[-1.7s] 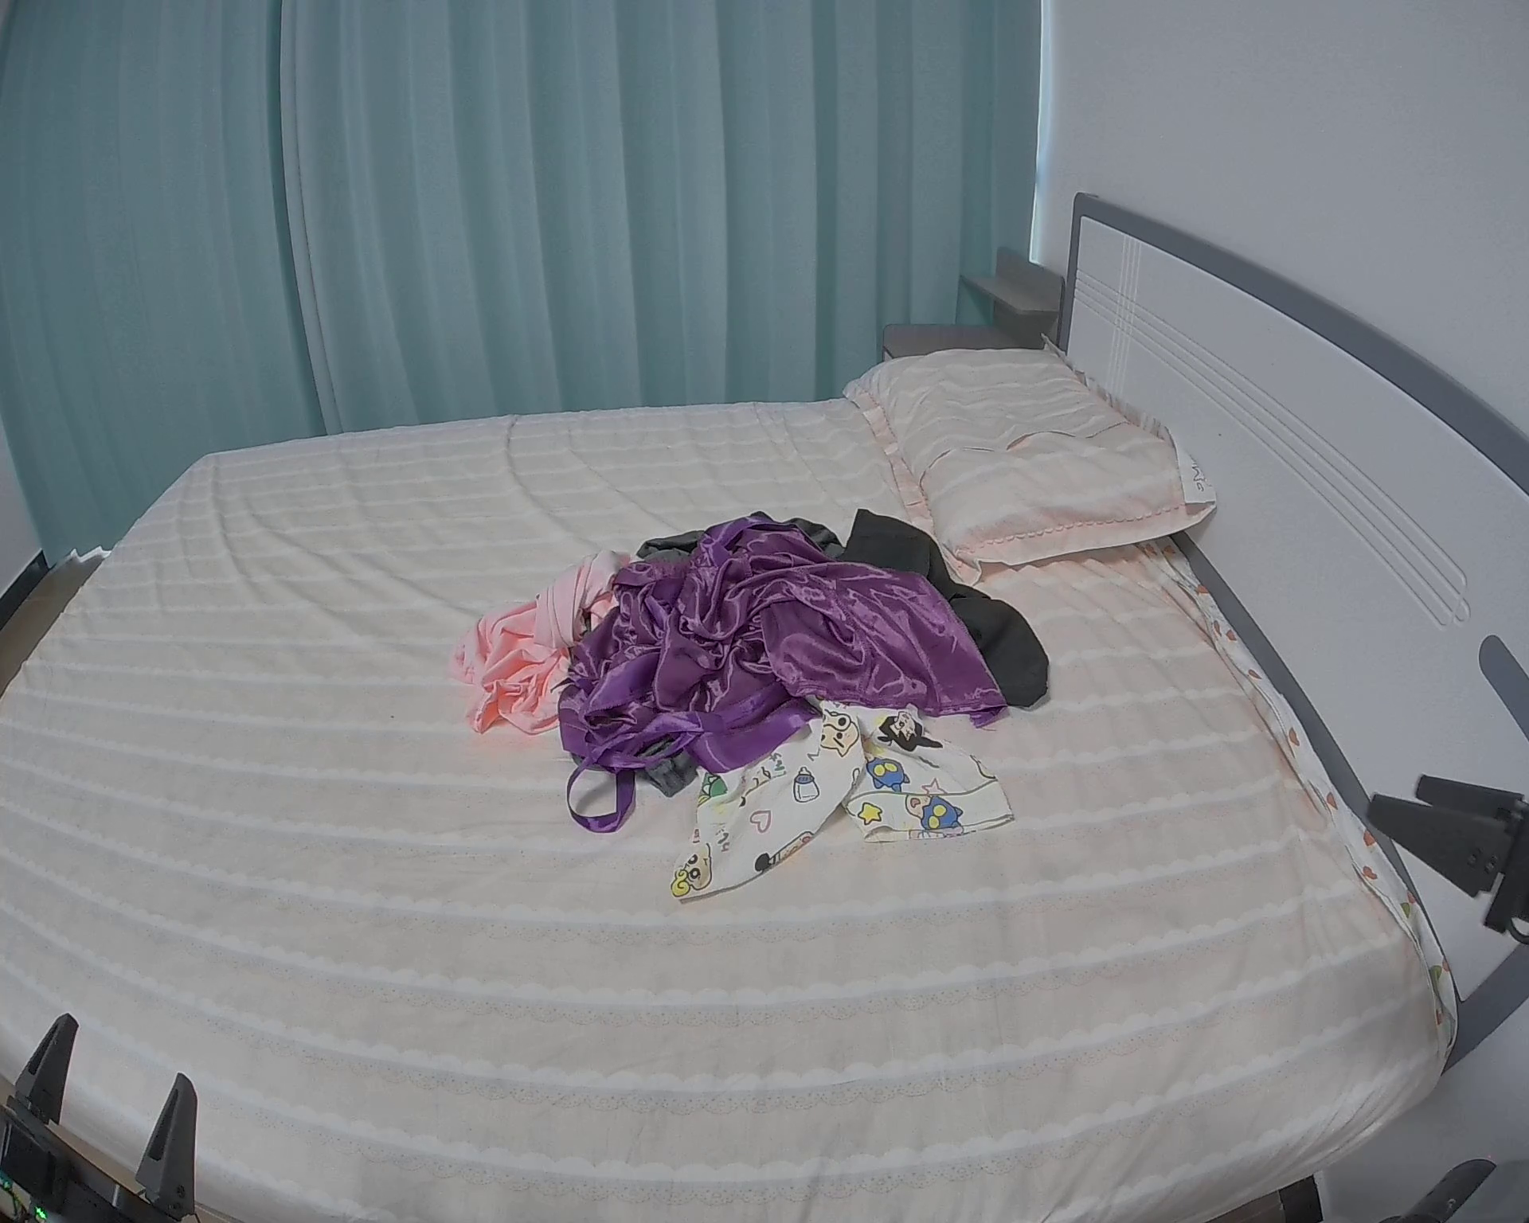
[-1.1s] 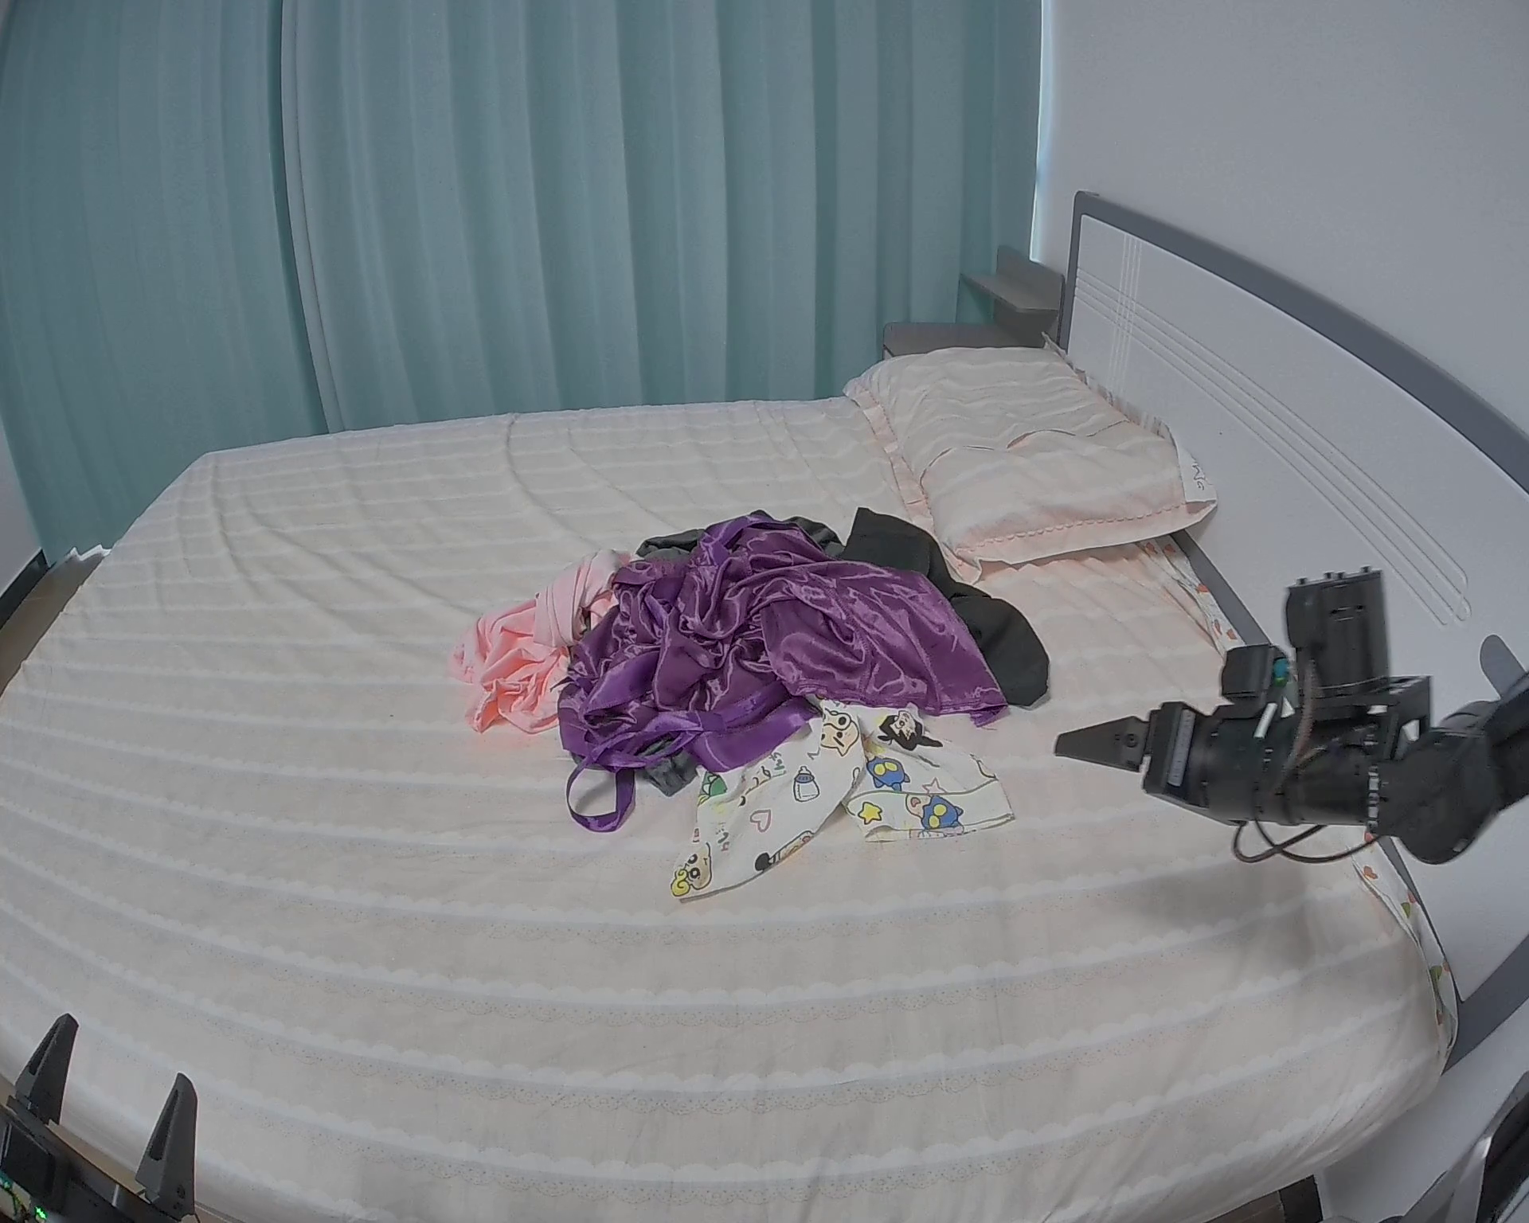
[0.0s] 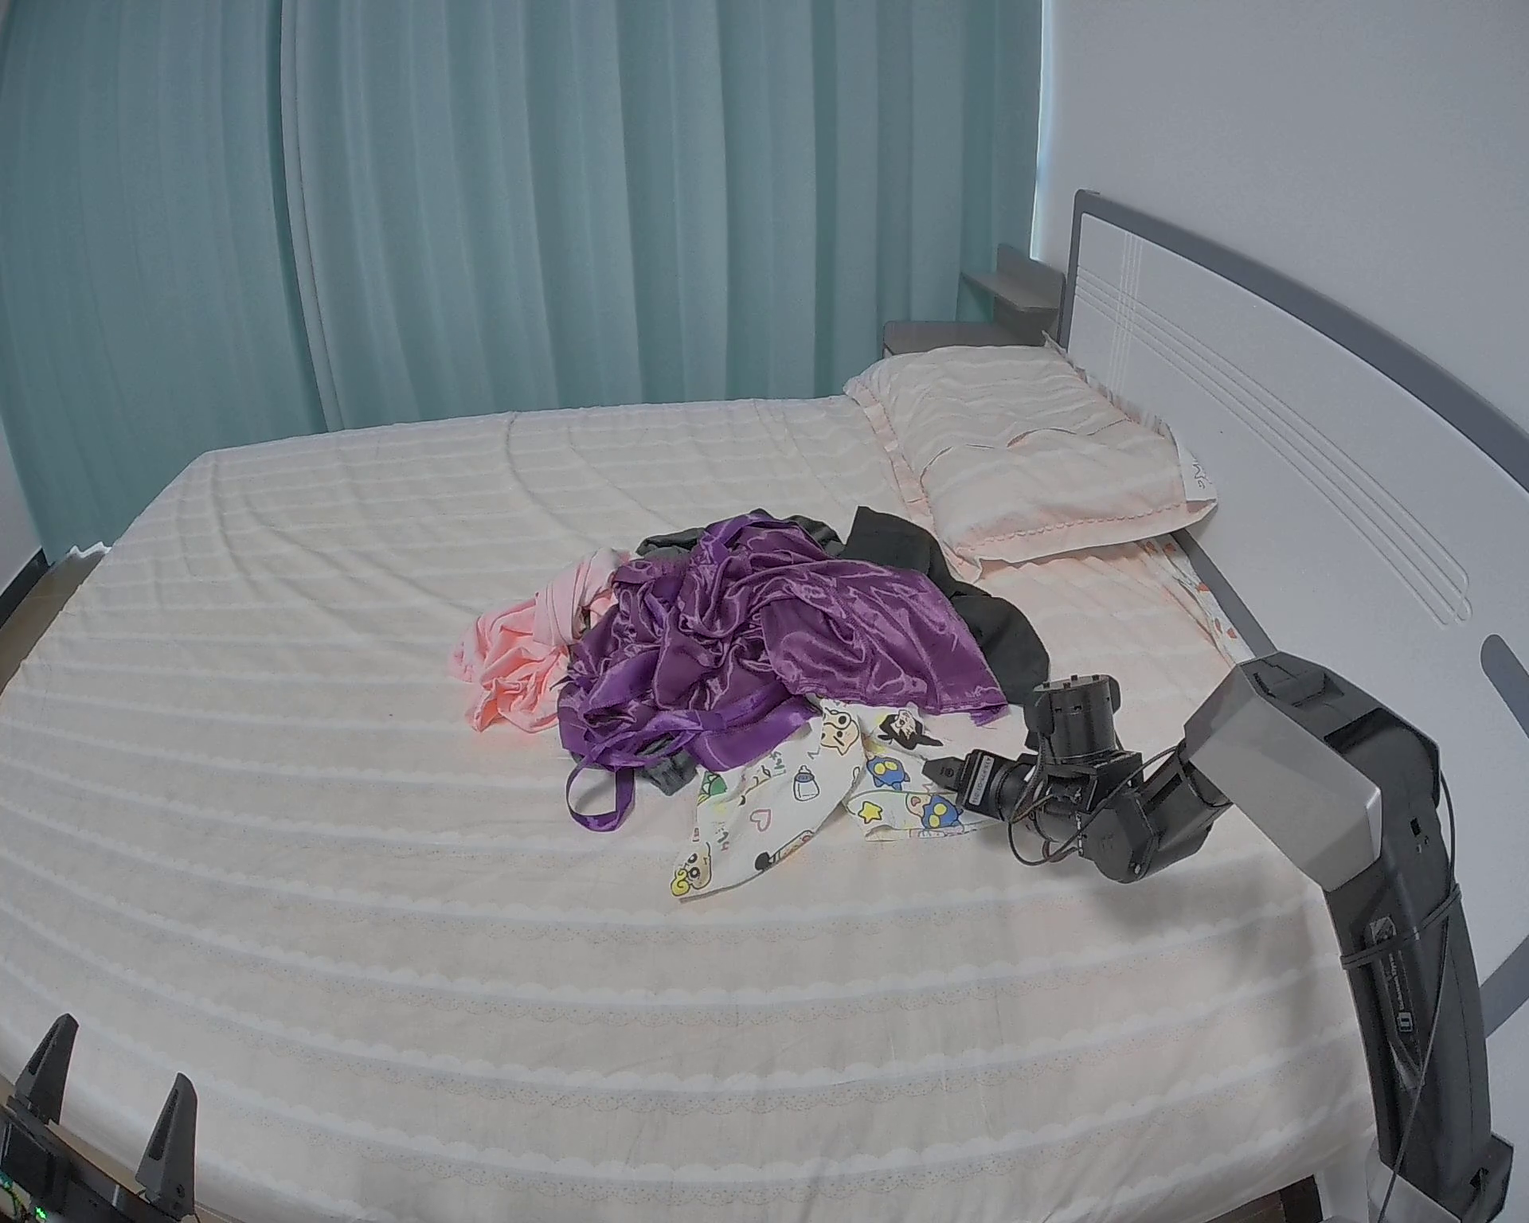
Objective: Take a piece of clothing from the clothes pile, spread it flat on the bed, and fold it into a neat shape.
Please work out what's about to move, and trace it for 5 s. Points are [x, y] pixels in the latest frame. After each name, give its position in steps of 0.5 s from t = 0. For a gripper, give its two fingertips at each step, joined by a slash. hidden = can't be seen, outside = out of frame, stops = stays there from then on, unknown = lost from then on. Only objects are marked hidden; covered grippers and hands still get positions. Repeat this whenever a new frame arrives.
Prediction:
white cartoon-print pajama shirt: [831, 774] [832, 774] [833, 774] [839, 772] [874, 798] [903, 838] [918, 852] [927, 860] [935, 852] [944, 818] [960, 741]
robot's left gripper: [73, 1019]/[181, 1077] [73, 1019]/[182, 1077] [73, 1019]/[181, 1077] [73, 1019]/[181, 1077] [73, 1019]/[181, 1077] [73, 1019]/[181, 1077] [73, 1018]/[184, 1079] [42, 917]/[146, 1005] [222, 823]/[331, 894] [480, 821]/[596, 864] [655, 878]/[771, 905]
robot's right gripper: [932, 767]/[1011, 794] [884, 782]/[961, 799] [930, 783]/[934, 785] [983, 808]/[987, 810] [996, 862]/[1000, 863] [1018, 948]/[1022, 946] [1049, 868]/[1052, 866] [1067, 833]/[1070, 832] [1063, 778]/[1065, 778] [1074, 715]/[1076, 716] [1081, 517]/[1083, 521]

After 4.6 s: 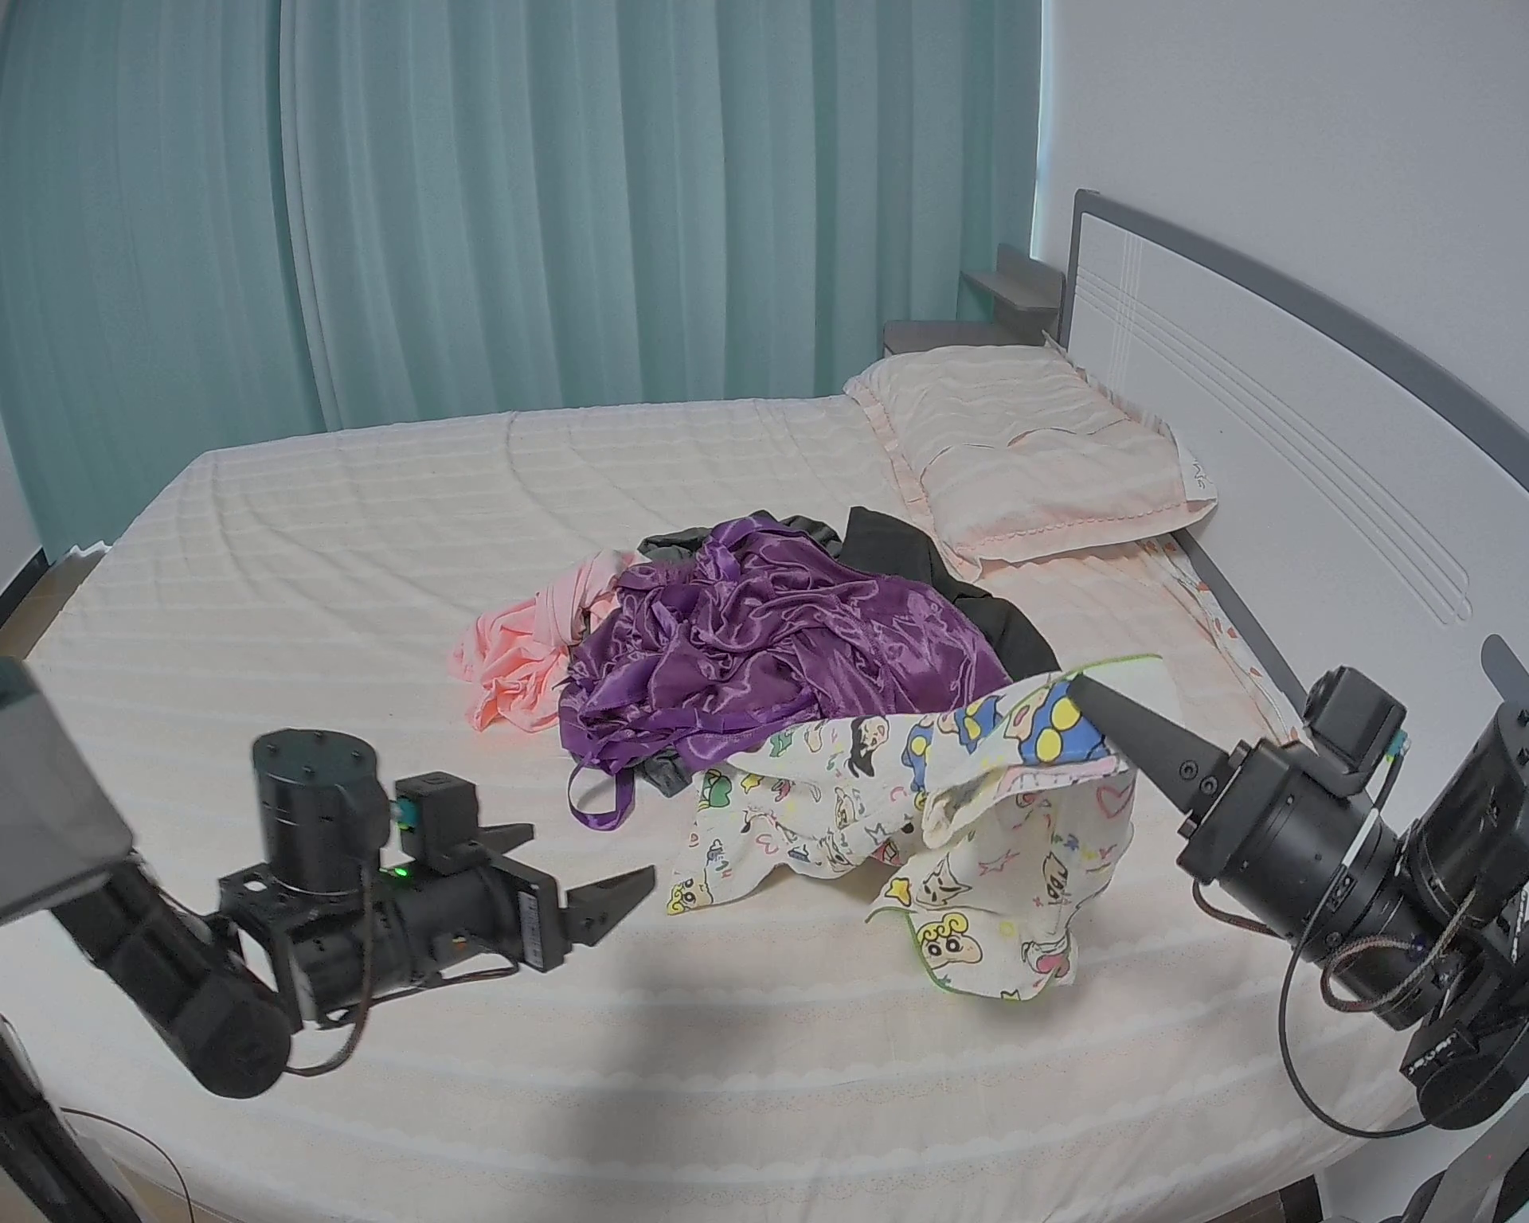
white cartoon-print pajama shirt: [946, 810] [958, 739] [948, 730] [950, 735] [958, 773] [937, 777] [896, 766] [879, 824] [886, 838] [879, 824] [876, 808]
robot's left gripper: [530, 833]/[645, 873] [663, 864]/[780, 888] [695, 823]/[809, 832] [713, 818]/[819, 820] [735, 817]/[740, 817] [638, 735]/[643, 733] [553, 568]/[558, 565] [617, 630]/[621, 627] [629, 681]/[633, 678] [616, 697]/[621, 694] [610, 704]/[615, 701]
robot's right gripper: [1081, 687]/[1083, 689] [1072, 503]/[1075, 507] [1039, 488]/[1041, 492] [1039, 500]/[1041, 504] [1069, 548]/[1071, 553] [1100, 589]/[1103, 593] [1095, 490]/[1097, 495] [1010, 598]/[1013, 602] [1036, 649]/[1038, 653] stops

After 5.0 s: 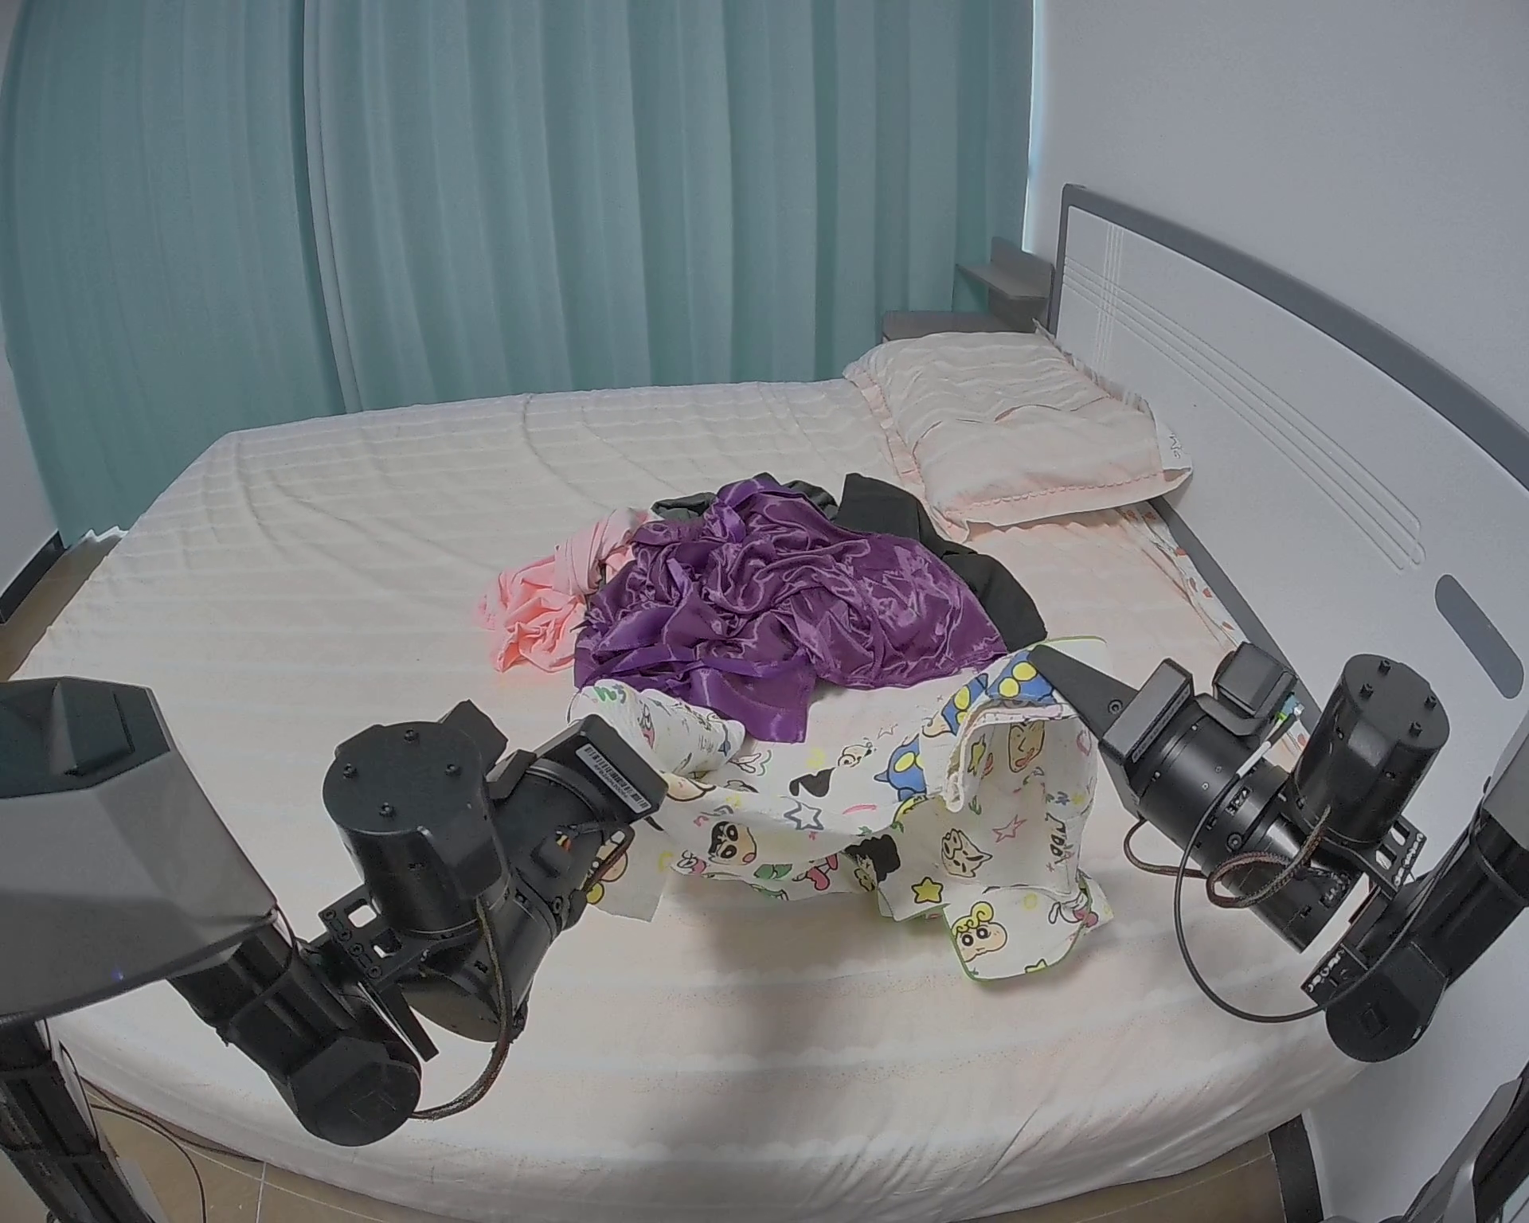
white cartoon-print pajama shirt: [874, 807] [901, 809] [911, 819] [918, 829] [925, 838] [927, 844] [928, 846] [931, 846] [933, 847] [926, 826] [910, 786]
robot's left gripper: [611, 702]/[616, 699] [587, 711]/[592, 709] [584, 710]/[588, 707] [577, 707]/[582, 704] [584, 711]/[589, 708] [585, 711]/[589, 708] [588, 713]/[593, 710] [589, 711]/[594, 707] [591, 712]/[596, 709] [599, 718]/[604, 715] [580, 680]/[585, 676]
robot's right gripper: [1040, 656]/[1042, 660] [1060, 640]/[1062, 644] [1070, 632]/[1072, 636] [1073, 634]/[1075, 638] [1073, 633]/[1075, 637] [1076, 631]/[1078, 635] [1083, 624]/[1085, 628] [1086, 617]/[1087, 621] [1086, 617]/[1088, 621] [1091, 613]/[1093, 618] [1131, 562]/[1132, 566]

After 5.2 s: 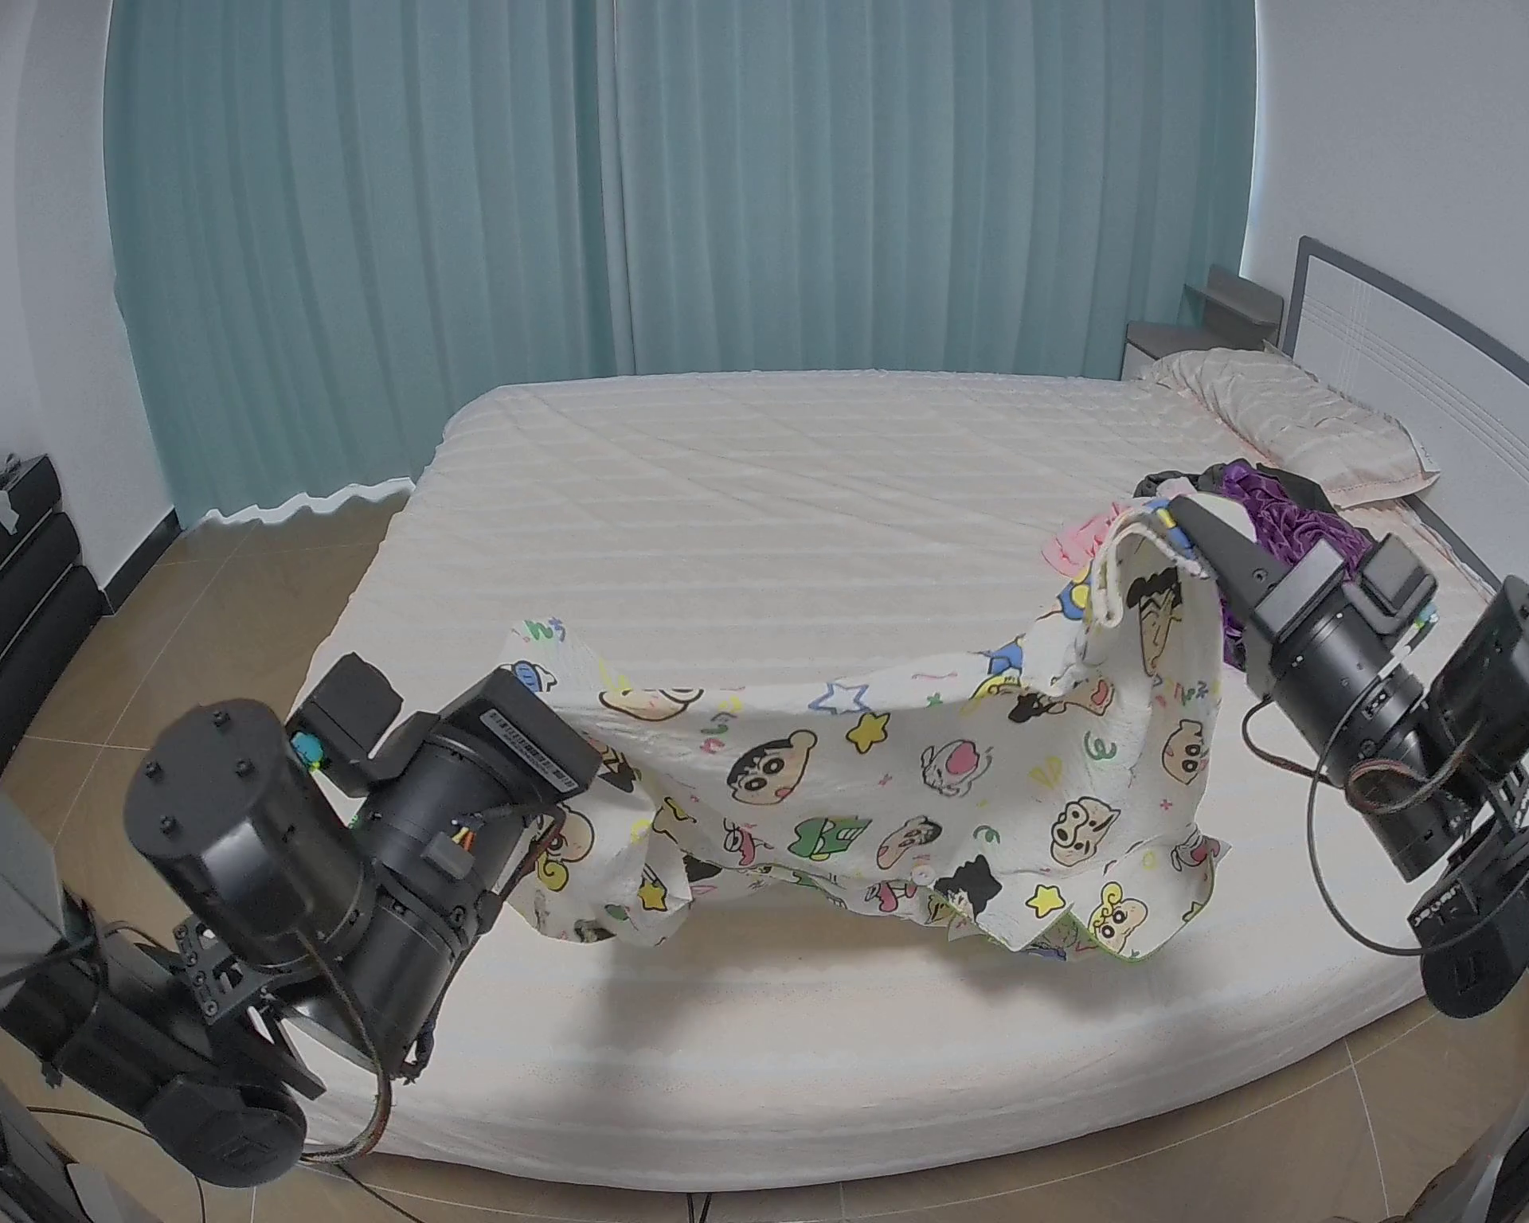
white cartoon-print pajama shirt: [903, 767] [880, 717] [944, 680] [987, 737] [915, 810] [889, 852] [879, 887] [870, 917] [861, 929] [852, 941] [847, 945]
robot's left gripper: [556, 638]/[561, 635] [469, 526]/[473, 521] [430, 472]/[435, 467] [527, 575]/[532, 572] [597, 638]/[602, 635] [614, 685]/[618, 683] [631, 728]/[635, 727] [607, 737]/[611, 735] [582, 745]/[591, 740] [507, 734]/[592, 689] [460, 711]/[542, 665]
robot's right gripper: [1180, 507]/[1181, 511] [1312, 401]/[1311, 407] [1457, 173]/[1455, 181] [1296, 194]/[1297, 201] [1145, 363]/[1148, 368] [1088, 492]/[1091, 495] [1056, 568]/[1059, 571] [1002, 539]/[1058, 601] [1027, 594]/[1079, 660] [1072, 689]/[1135, 742] [1094, 777]/[1158, 815]

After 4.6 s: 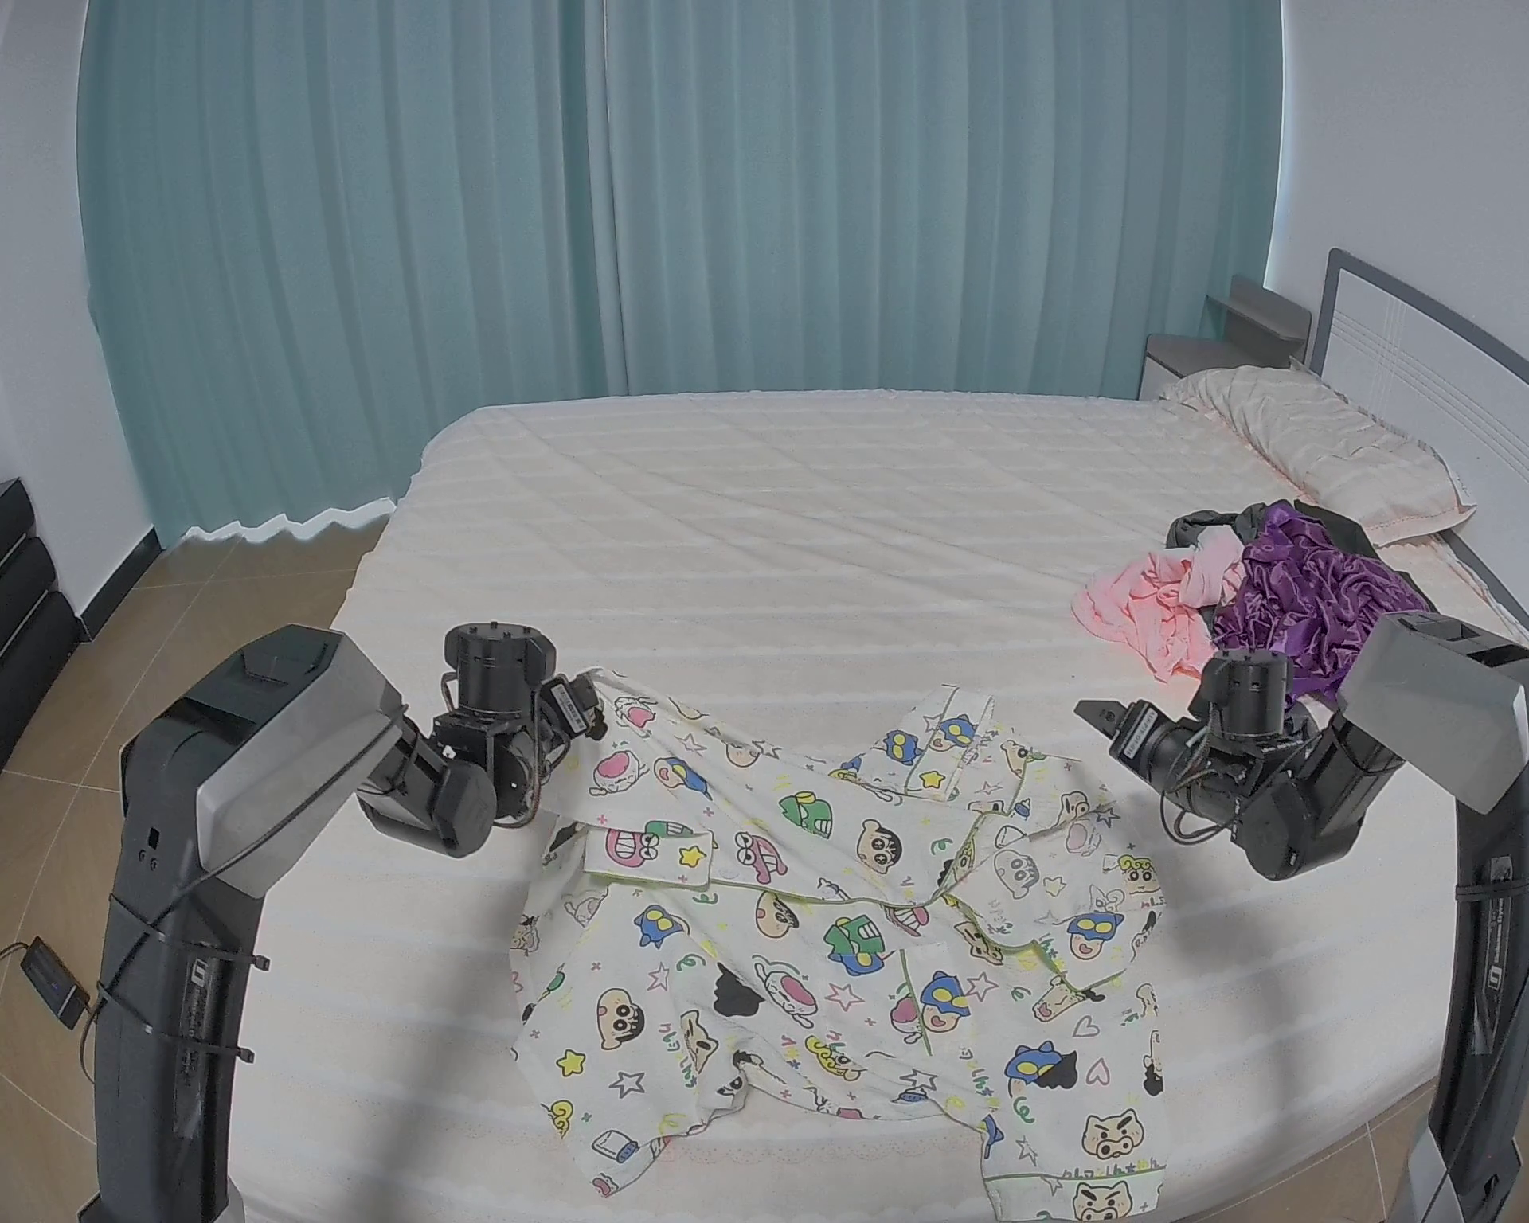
robot's left gripper: [492, 727]/[576, 682] [449, 690]/[526, 638] [443, 754]/[509, 680] [489, 807]/[545, 720] [498, 840]/[555, 754] [503, 862]/[560, 778] [561, 863]/[626, 783] [599, 848]/[673, 779] [604, 853]/[684, 796] [613, 838]/[670, 798] [601, 807]/[604, 804]
robot's right gripper: [1081, 709]/[1145, 759] [1092, 787]/[1157, 823] [1091, 830]/[1160, 852] [1082, 857]/[1146, 873] [1151, 844]/[1154, 845] [1201, 811]/[1204, 813] [1175, 791]/[1236, 824] stops

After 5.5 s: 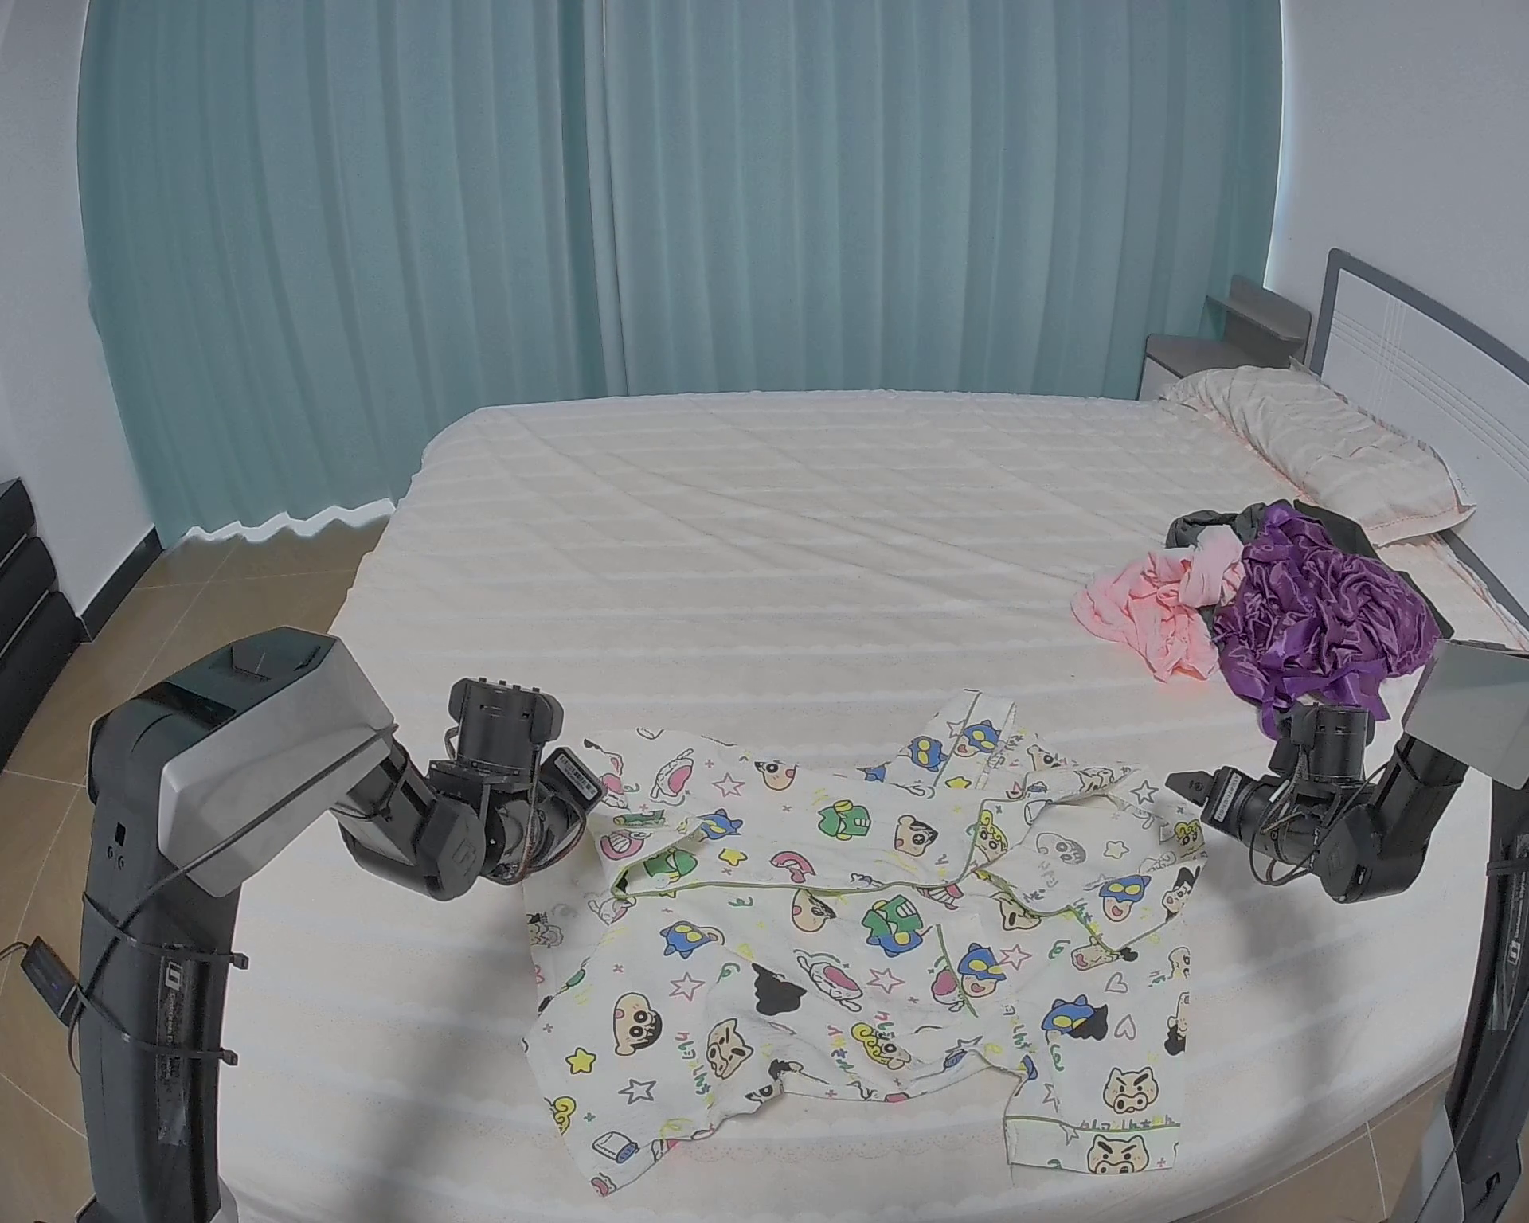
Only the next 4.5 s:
robot's left gripper: [571, 805]/[574, 802] [501, 821]/[555, 741] [564, 832]/[628, 755] [572, 821]/[636, 759] [546, 781]/[549, 778] [498, 744]/[501, 741] [476, 729]/[481, 719] [454, 754]/[486, 667] [573, 767]/[616, 674] [647, 818]/[714, 738]

